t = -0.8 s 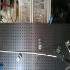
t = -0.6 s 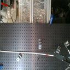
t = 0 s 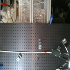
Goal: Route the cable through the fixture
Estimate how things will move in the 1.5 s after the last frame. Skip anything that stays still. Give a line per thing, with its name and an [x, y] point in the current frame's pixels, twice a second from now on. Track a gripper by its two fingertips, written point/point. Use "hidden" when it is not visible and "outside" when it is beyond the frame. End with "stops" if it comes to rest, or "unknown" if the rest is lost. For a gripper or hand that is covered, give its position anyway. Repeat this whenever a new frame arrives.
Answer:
white cable with red marking: [31, 52] [30, 51] [29, 51] [28, 51]
robot's right gripper: [65, 34]/[65, 34] [60, 32]/[60, 32] [55, 31]/[56, 30] [54, 30]/[54, 30]

